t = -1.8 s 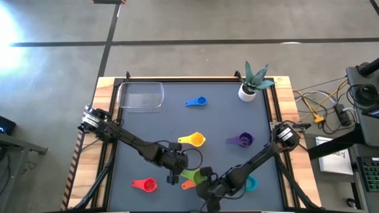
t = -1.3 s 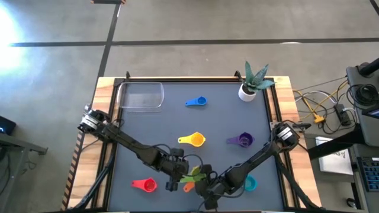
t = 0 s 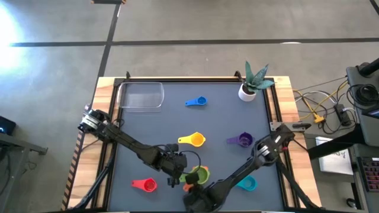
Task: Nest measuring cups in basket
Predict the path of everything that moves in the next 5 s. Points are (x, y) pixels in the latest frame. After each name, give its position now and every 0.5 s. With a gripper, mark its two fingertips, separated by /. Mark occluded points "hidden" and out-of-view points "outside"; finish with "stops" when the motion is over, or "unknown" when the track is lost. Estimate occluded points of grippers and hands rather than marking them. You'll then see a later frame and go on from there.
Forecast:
robot's left gripper: (182, 163)/(182, 170) (182, 165)/(183, 171) (183, 166)/(183, 173) (183, 166)/(183, 173) (182, 167)/(182, 174) (180, 162)/(180, 169) (178, 154)/(178, 161) (174, 149)/(174, 156) (175, 149)/(174, 156) (176, 145)/(175, 152) (177, 139)/(177, 146)
robot's right gripper: (189, 192)/(189, 192) (187, 187)/(187, 187) (186, 184)/(186, 184) (185, 181)/(185, 181) (185, 180)/(185, 180) (186, 182)/(186, 182) (184, 189)/(184, 189) (184, 193)/(184, 193) (185, 193)/(185, 193) (198, 187)/(198, 186) (207, 178)/(207, 178)

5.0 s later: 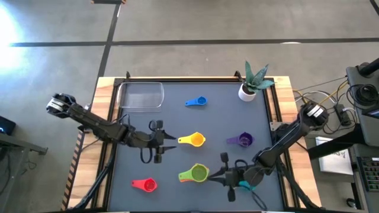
robot's left gripper: (177, 139)/(177, 146) (178, 138)/(178, 142) (181, 130)/(181, 138) stops
robot's right gripper: (207, 178)/(207, 178) (209, 175)/(209, 175) (220, 153)/(220, 152) (230, 150)/(231, 147) (231, 150)/(233, 144) (233, 150)/(234, 144) (233, 150)/(234, 144) (232, 150)/(234, 144) (233, 148)/(235, 142) (236, 149)/(237, 143) (241, 150)/(243, 145)

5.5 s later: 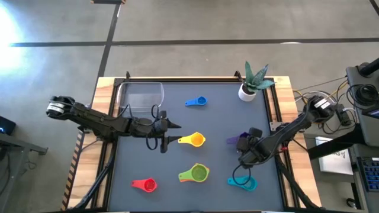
purple measuring cup: (241, 140) (240, 141) (219, 146) (196, 162) (191, 167) (191, 167) (191, 167) (191, 167) (188, 172) stops
robot's left gripper: (182, 128)/(182, 136) (176, 125)/(177, 133) (169, 122)/(169, 131) stops
robot's right gripper: (243, 149)/(245, 143) (243, 148)/(243, 148) (222, 153)/(222, 153) (200, 171)/(200, 171) (198, 173)/(198, 173) (197, 174)/(197, 174) (197, 174)/(197, 174) (197, 175)/(197, 174) (196, 176)/(196, 176) (194, 182)/(194, 182) (194, 182)/(194, 182)

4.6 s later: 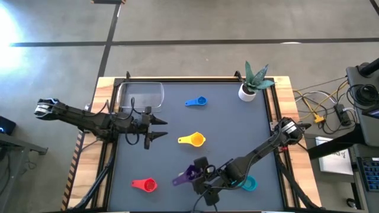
robot's left gripper: (167, 124)/(168, 132) (168, 124)/(168, 132) (168, 124)/(168, 133) (168, 124)/(168, 133) (168, 124)/(168, 133) (168, 125)/(169, 133) (169, 125)/(169, 134) (169, 125)/(169, 133) (179, 129)/(179, 138) (185, 126)/(186, 134) (189, 130)/(189, 138)
robot's right gripper: (194, 182)/(194, 182) (194, 182)/(194, 182) (198, 181)/(198, 181) (199, 180)/(199, 179) (200, 181)/(199, 176) (200, 181)/(200, 176) (203, 179)/(202, 175) (212, 171)/(211, 168) (216, 168)/(215, 165) stops

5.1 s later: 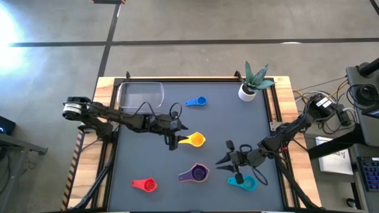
yellow measuring cup: (192, 140) (192, 140) (192, 140) (192, 140) (192, 140) (192, 140) (191, 140) (191, 141) (190, 145) (189, 155) (187, 164)
robot's left gripper: (188, 130)/(189, 138) (188, 129)/(188, 138) (187, 129)/(188, 140) (190, 131)/(191, 141) (190, 132)/(191, 142) (190, 131)/(190, 141) (189, 131)/(189, 141) (189, 132)/(189, 142) (188, 134)/(188, 140) (190, 138)/(190, 138) (184, 162)/(184, 162)

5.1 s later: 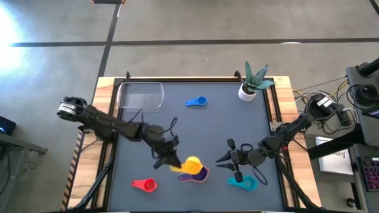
yellow measuring cup: (187, 166) (192, 174) (195, 178) (195, 176) stops
robot's left gripper: (181, 168)/(181, 168) (186, 180)/(186, 180) (191, 177)/(191, 177) (190, 173)/(190, 173) (189, 171)/(188, 174) (188, 165)/(186, 168) (187, 153)/(185, 158) (184, 139)/(181, 145) (182, 135)/(178, 140) stops

